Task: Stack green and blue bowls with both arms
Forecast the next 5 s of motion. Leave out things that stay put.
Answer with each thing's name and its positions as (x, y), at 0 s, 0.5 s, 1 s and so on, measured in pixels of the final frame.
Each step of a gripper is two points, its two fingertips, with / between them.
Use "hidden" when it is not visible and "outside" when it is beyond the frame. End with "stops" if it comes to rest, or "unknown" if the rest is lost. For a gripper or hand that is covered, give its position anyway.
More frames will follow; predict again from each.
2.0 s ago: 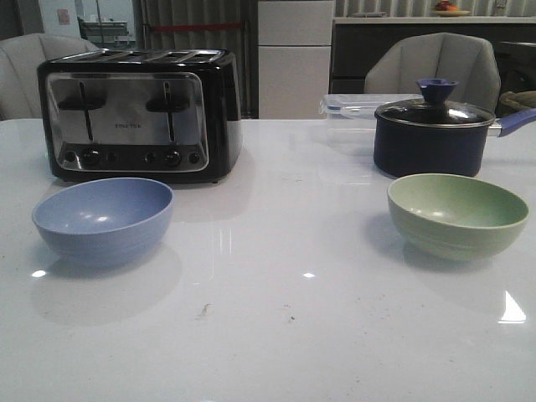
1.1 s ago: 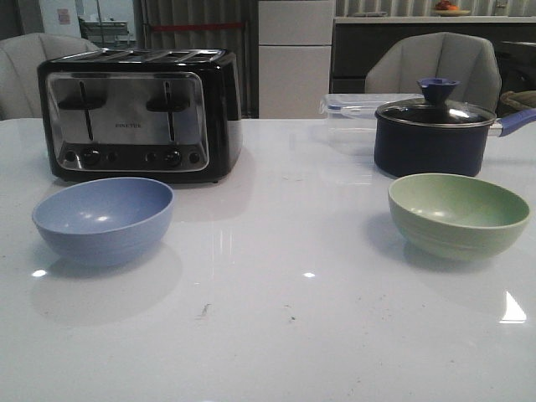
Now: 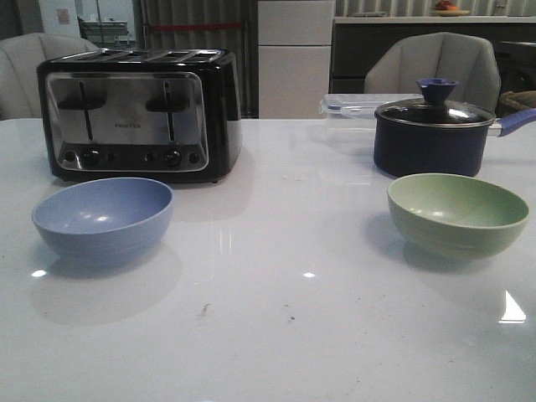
green bowl: (457, 216) (457, 216) (457, 216) (457, 216) (455, 216) (434, 176) (378, 201) (313, 243) (273, 270) stops
robot's left gripper: outside outside outside outside outside outside outside outside outside outside outside/(49, 189)
robot's right gripper: outside outside outside (489, 201)/outside (492, 226)/(520, 228) (488, 181)/(507, 182) (335, 214)/(352, 212) (314, 256)/(334, 252) (320, 172)/(356, 160) (468, 123)/(505, 105) (487, 115)/(524, 96)

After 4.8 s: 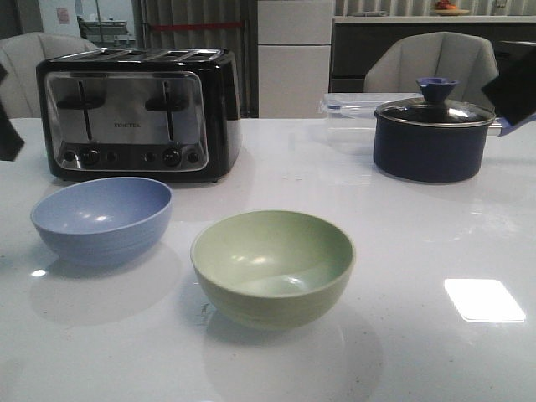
blue bowl: (103, 221) (108, 202) (113, 183) (229, 133) (282, 191) (274, 244) stops
robot's left gripper: outside (39, 216)/(82, 220) (60, 206)/(71, 206) (184, 126)/(195, 124) (230, 199)/(241, 201) (218, 230)/(244, 235) (157, 112)/(190, 115) outside outside outside outside
robot's right gripper: (487, 115)/(524, 96) (487, 115)/(524, 96) (487, 115)/(524, 96) (487, 115)/(524, 96) (487, 115)/(524, 96) (487, 115)/(524, 96) (487, 115)/(524, 96) (499, 116)/(534, 98) outside outside outside

